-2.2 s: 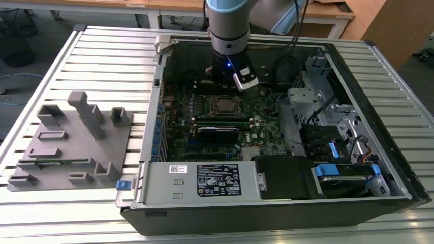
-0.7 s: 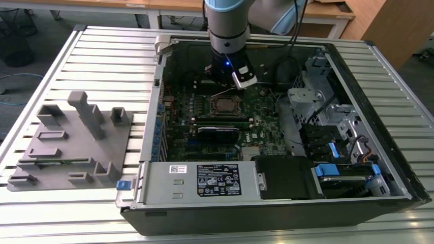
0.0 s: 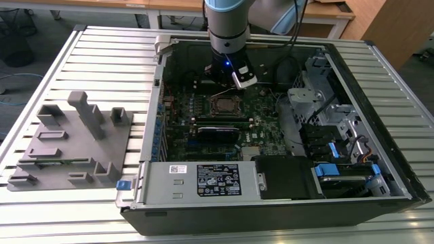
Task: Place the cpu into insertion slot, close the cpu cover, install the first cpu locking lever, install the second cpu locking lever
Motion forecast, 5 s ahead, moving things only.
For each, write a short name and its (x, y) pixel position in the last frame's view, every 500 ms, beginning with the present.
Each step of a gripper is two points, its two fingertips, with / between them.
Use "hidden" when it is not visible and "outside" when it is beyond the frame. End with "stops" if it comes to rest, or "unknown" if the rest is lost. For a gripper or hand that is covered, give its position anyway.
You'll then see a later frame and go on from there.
gripper: (230, 96)/(229, 96) (230, 95)/(229, 95) (230, 94)/(230, 94) (230, 93)/(230, 93) (230, 92)/(230, 92) (230, 91)/(230, 91) (230, 89)/(230, 89) stops

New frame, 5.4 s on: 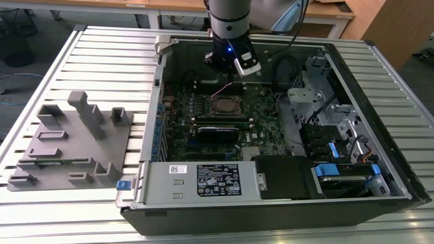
gripper: (231, 86)/(231, 86) (230, 86)/(230, 86) (229, 86)/(229, 86) (229, 86)/(229, 86) (229, 87)/(229, 87) (229, 88)/(228, 88) (228, 89)/(228, 89) (227, 90)/(227, 90) stops

